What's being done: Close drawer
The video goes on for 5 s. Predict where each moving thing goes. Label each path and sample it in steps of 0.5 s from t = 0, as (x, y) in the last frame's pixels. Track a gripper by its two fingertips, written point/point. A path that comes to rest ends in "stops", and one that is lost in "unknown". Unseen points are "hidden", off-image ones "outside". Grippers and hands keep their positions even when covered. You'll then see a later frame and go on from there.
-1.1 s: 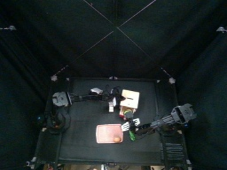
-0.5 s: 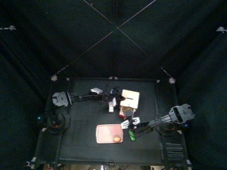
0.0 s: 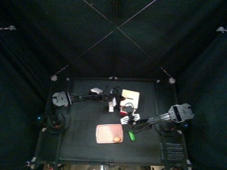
red-fronted drawer: (128, 108) (128, 104) (129, 103) stops
robot's left gripper: (125, 98)/(126, 100) (125, 98)/(126, 100) (125, 98)/(126, 100) (125, 98)/(126, 100) (124, 98)/(125, 100) (119, 99)/(119, 101) (109, 100)/(110, 102) (104, 101)/(104, 103) (98, 101)/(98, 102) (96, 103)/(96, 105) (96, 103)/(96, 104)
robot's right gripper: (126, 115)/(127, 115) (127, 110)/(127, 110) (128, 108)/(128, 108) (128, 107)/(129, 107) (128, 108)/(128, 108) (126, 111)/(127, 111) (125, 112)/(126, 112) (123, 111)/(123, 111) (125, 109)/(126, 109) stops

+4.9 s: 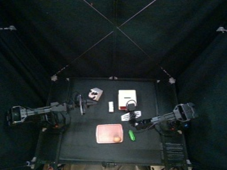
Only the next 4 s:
robot's left gripper: (96, 103)/(96, 104) (96, 103)/(96, 104) (96, 103)/(96, 104) (97, 102)/(98, 105) (108, 95)/(109, 100) (119, 94)/(121, 98) (122, 95)/(124, 99) stops
robot's right gripper: (126, 110)/(127, 110) (126, 111)/(127, 111) (127, 112)/(128, 112) (129, 112)/(130, 112) (131, 112)/(131, 112) (132, 115)/(134, 114) (128, 115)/(132, 114) (126, 111)/(132, 110) (124, 110)/(130, 109)

